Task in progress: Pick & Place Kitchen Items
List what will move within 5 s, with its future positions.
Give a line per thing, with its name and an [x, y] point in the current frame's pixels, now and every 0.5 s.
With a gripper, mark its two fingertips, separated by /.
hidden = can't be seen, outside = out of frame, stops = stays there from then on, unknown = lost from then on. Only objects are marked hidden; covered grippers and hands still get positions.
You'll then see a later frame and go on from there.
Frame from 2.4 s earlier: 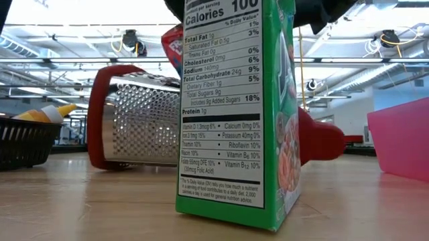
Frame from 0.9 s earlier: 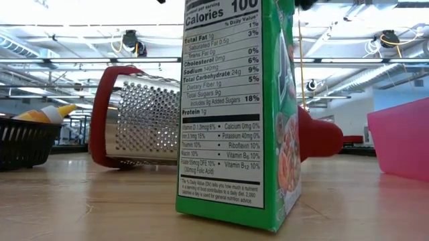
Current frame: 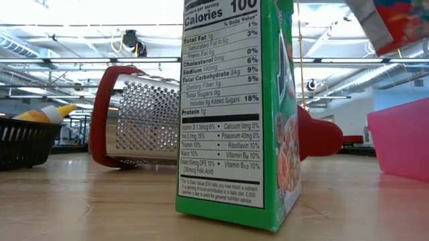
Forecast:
red cereal box: [401, 7] [403, 46] [408, 71] [414, 87] [417, 92] [420, 95] [422, 97] stops
green cereal box: [239, 97] [239, 97] [239, 97] [239, 97] [239, 97] [239, 97] [239, 97] [242, 96] [247, 95] [251, 94] [309, 56]
robot's left gripper: outside outside outside outside outside outside outside outside [190, 7]/outside [208, 21]/[210, 4] [209, 22]/[211, 6]
robot's right gripper: outside [412, 1]/[409, 4] [410, 52]/[407, 54] [426, 45]/[403, 61] outside/[400, 46] outside outside outside/[338, 14] [317, 38]/[284, 63] [295, 24]/[271, 48] [289, 33]/[287, 34]

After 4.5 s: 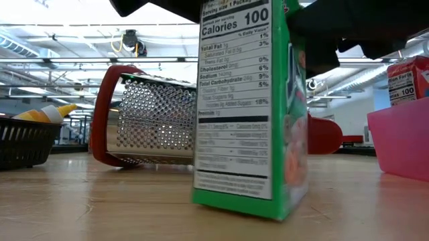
green cereal box: [251, 94] [309, 56] [366, 18] hidden hidden hidden hidden hidden hidden hidden hidden
robot's left gripper: [208, 21]/[210, 4] [209, 22]/[211, 6] [195, 27]/[196, 13] [195, 27]/[196, 13] [197, 25]/[198, 11] [199, 23]/[201, 7] [200, 21]/[202, 5] [205, 16]/outside [205, 16]/outside [220, 24]/[225, 12] [198, 21]/[201, 18]
robot's right gripper: [295, 24]/[271, 48] [289, 33]/[287, 34] outside outside outside outside outside outside outside outside [282, 35]/[280, 41]

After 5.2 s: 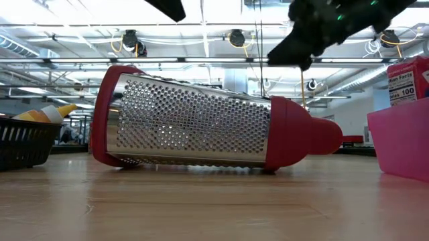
robot's left gripper: [181, 21]/[184, 19] [160, 57]/[162, 57] [172, 86]/[175, 84] [170, 93]/[177, 88] [172, 111]/[180, 109] [174, 110]/[181, 108] [173, 109]/[181, 107] [174, 108]/[182, 106] [165, 114]/[173, 113] [168, 121]/[175, 120] [169, 120]/[175, 119]
robot's right gripper: [270, 55]/[270, 60] [255, 69]/[254, 75] stops

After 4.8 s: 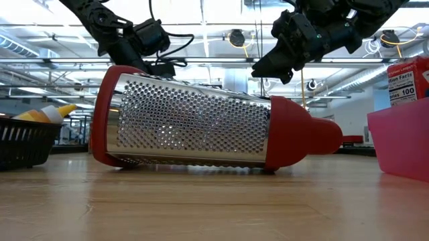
spice jar with purple label: hidden hidden [98, 43] [2, 3] hidden hidden hidden hidden hidden hidden hidden
robot's left gripper: [169, 120]/[175, 119] [162, 100]/[166, 96] [107, 40]/[106, 22] outside outside outside outside [23, 61]/[19, 24] [72, 81]/[92, 77] [90, 102]/[108, 101] [96, 126]/[114, 127]

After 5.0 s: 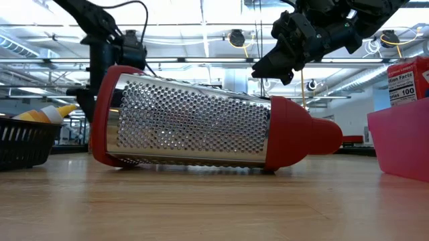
red and white spice tin: [109, 133] [110, 132] [77, 108] [44, 83] [26, 72] hidden hidden hidden hidden hidden hidden
robot's left gripper: [96, 126]/[114, 127] [99, 133]/[112, 134] [72, 119]/[84, 122] [18, 82]/[34, 80] outside outside outside outside outside outside [70, 74]/[86, 67]

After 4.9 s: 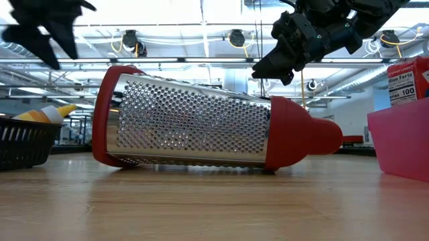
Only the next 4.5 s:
purple Raisin Bran box: hidden hidden hidden hidden hidden [154, 75] [207, 43] [236, 47] [243, 48] [247, 46]
robot's left gripper: [61, 71]/[77, 62] [107, 90]/[121, 86] [128, 111]/[138, 110] [135, 121]/[141, 119] [135, 113]/[137, 112] [146, 55]/[147, 51] [199, 34]/[200, 30] [224, 38]/[226, 33] [227, 36]/[229, 31] [216, 43]/[218, 37]
robot's right gripper: [255, 68]/[254, 74] [255, 68]/[254, 74] [255, 68]/[255, 74] [255, 68]/[255, 74] [255, 68]/[255, 74] [252, 53]/[250, 60] [251, 25]/[247, 34] [253, 16]/[245, 32] [250, 18]/[246, 27] [250, 19]/[247, 25]

